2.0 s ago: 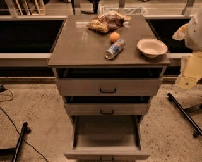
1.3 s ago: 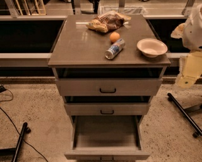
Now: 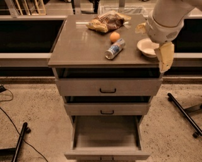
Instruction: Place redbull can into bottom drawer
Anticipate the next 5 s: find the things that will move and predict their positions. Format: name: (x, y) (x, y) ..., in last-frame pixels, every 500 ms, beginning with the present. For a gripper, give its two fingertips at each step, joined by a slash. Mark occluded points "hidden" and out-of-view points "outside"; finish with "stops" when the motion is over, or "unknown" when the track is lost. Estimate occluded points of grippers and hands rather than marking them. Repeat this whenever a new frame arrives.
Red Bull can: (115, 49) (115, 49) (115, 49) (115, 49) (115, 49) (114, 49) (114, 50) (118, 48) (122, 47) (130, 55) (133, 62)
robot gripper with yellow fingers: (136, 32)/(162, 72) (126, 27)/(157, 59) (116, 26)/(149, 52) (114, 38)/(132, 50) (111, 43)/(125, 51) (109, 45)/(122, 53) (107, 47)/(119, 54) (111, 45)/(123, 53) (115, 44)/(127, 53) (123, 51)/(133, 61) (127, 57)/(135, 68)

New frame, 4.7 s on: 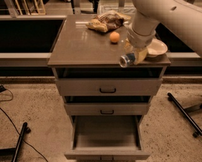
Red Bull can: (132, 58) (133, 63) (133, 75) (132, 89) (132, 103) (132, 103) (131, 107) (130, 113) (130, 122) (126, 129) (124, 136)
robot gripper with yellow fingers: (126, 53)/(135, 64) (127, 58)/(134, 70) (128, 69)/(133, 81) (129, 83)/(131, 95) (130, 97)/(129, 109) (132, 98)/(130, 110) (131, 101)/(129, 112) (130, 107)/(128, 118) (130, 117)/(128, 127) (126, 124)/(125, 134) (125, 123)/(124, 139)

